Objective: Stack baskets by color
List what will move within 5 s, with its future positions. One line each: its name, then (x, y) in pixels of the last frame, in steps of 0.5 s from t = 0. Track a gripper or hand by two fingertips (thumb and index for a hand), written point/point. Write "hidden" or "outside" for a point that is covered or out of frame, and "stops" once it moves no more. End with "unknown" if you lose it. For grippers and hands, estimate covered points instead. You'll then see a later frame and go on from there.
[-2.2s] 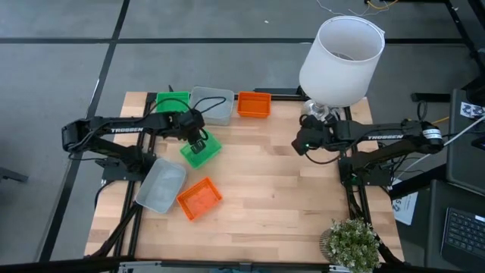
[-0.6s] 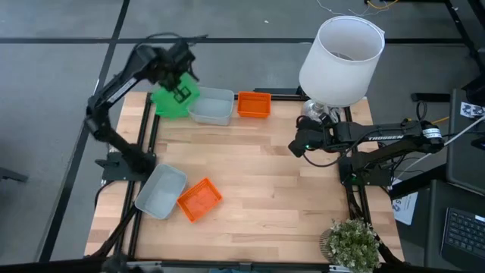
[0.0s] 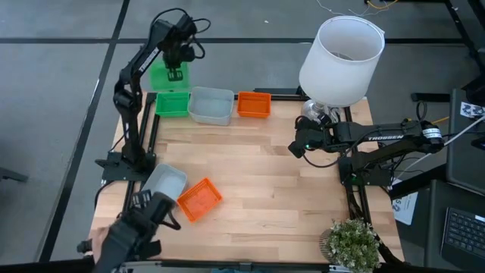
green basket: (169, 74) (165, 86) (168, 93) (172, 97) (171, 97) (171, 99) stops
hand on the left: (108, 229)/(99, 230) (102, 221)/(96, 217) (112, 220)/(108, 215) (116, 221)/(113, 216) (117, 213)/(106, 214) (117, 215)/(103, 213) (117, 225)/(107, 222) (120, 240)/(112, 237) outside (125, 249)/(127, 236) outside
robot's left gripper: (172, 66)/(172, 66) (167, 81)/(167, 81) (173, 89)/(173, 89) (179, 91)/(179, 91) (177, 91)/(177, 91) (176, 90)/(176, 93) (170, 87)/(171, 90) (174, 91)/(174, 94) (179, 84)/(180, 88) (172, 81)/(174, 84) (164, 83)/(164, 83)

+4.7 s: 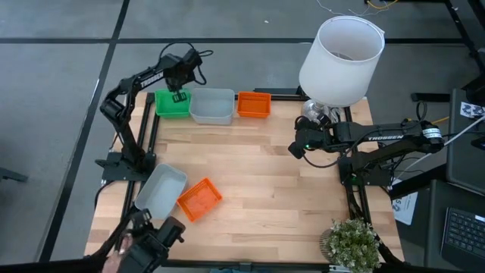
orange basket: (199, 199) (199, 199) (199, 199) (199, 199) (199, 199) (199, 199) (199, 199) (199, 199) (199, 199) (203, 196) (221, 178)
hand on the left: (125, 249)/(127, 236) outside outside (132, 258)/(128, 251) outside outside outside outside outside outside outside
robot's left gripper: (171, 83)/(171, 85) (162, 78)/(162, 78) (175, 80)/(175, 80) (178, 85)/(178, 85) (192, 98)/(192, 98) (212, 124)/(212, 124) (213, 124)/(213, 124) (215, 121)/(215, 121) (203, 138)/(203, 138) (196, 189)/(196, 189) (226, 173)/(226, 173)

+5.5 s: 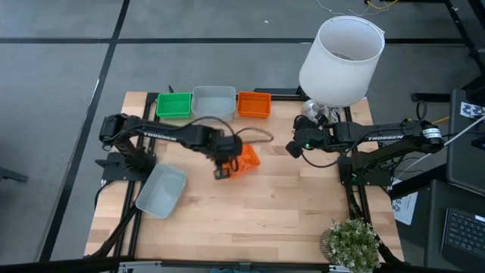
orange basket: (239, 161) (239, 160) (239, 160) (250, 155) (260, 151) (260, 151) (260, 151) (260, 151) (256, 127) (252, 83) (254, 91)
gray basket: (161, 191) (161, 191) (161, 191) (188, 159) (211, 133) stops
robot's left gripper: (228, 158)/(228, 158) (172, 180)/(172, 180) (167, 177)/(167, 177) (198, 155)/(198, 155) (223, 136)/(223, 136) (217, 136)/(217, 136) (194, 133)/(194, 133) (195, 134)/(195, 134) stops
robot's right gripper: (293, 132)/(298, 127) (286, 133)/(290, 128) (284, 135)/(288, 130) (284, 135)/(288, 130) (285, 135)/(289, 130) (273, 144)/(276, 138) (266, 164)/(265, 157) (265, 167)/(264, 162) (259, 142)/(259, 142) (251, 100)/(251, 100) (253, 103)/(253, 103)

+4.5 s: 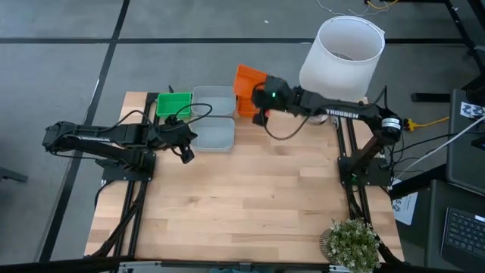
orange basket: (252, 83) (254, 91) (254, 99) (254, 103) stops
gray basket: (211, 134) (211, 134) (211, 134) (211, 134) (211, 134) (211, 134) (211, 134) (211, 134) (211, 135) (212, 124) (211, 88)
robot's left gripper: (198, 135)/(198, 135) (198, 135)/(198, 135) (198, 136)/(198, 136) (197, 136)/(197, 136) (197, 136)/(197, 136) (198, 136)/(198, 136) (204, 138)/(204, 138) (220, 145)/(221, 149) (215, 147)/(215, 152) (219, 140)/(219, 140) (215, 102)/(215, 102)
robot's right gripper: (251, 100)/(251, 100) (253, 103)/(253, 103) (255, 111)/(255, 111) (255, 113)/(256, 109) (237, 130)/(236, 126) (217, 144)/(217, 139) (269, 127)/(270, 123) (298, 138)/(301, 135) stops

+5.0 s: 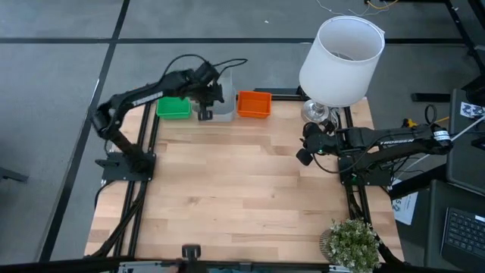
gray basket: (211, 88) (212, 92) (213, 96) (214, 96) (214, 96) (214, 98) stops
hand on the left: outside outside (175, 265)/(183, 255) (174, 265)/(180, 254) (175, 266)/(179, 255) (178, 267)/(180, 257) (181, 269)/(181, 261) (184, 270)/(182, 265) outside outside outside
robot's left gripper: (215, 102)/(215, 102) (216, 110)/(216, 110) (216, 109)/(216, 109) (216, 106)/(216, 109) (215, 103)/(215, 108) (217, 106)/(217, 110) (216, 103)/(217, 109) (217, 106)/(218, 112) (218, 105)/(218, 111) (235, 120)/(236, 127) (259, 127)/(259, 133)

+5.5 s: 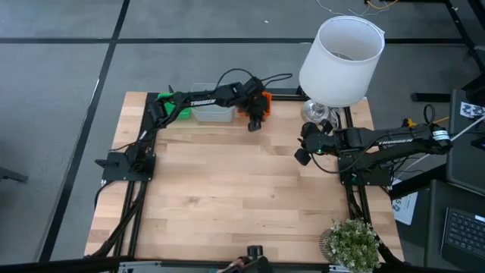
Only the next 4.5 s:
robot's left gripper: (265, 116)/(265, 121) (263, 116)/(263, 121) (261, 111)/(262, 116) (265, 109)/(265, 114) (257, 115)/(257, 120) (209, 127)/(210, 133) (191, 138)/(194, 143) (201, 147)/(202, 152) (198, 156)/(198, 160) (198, 155)/(198, 156)

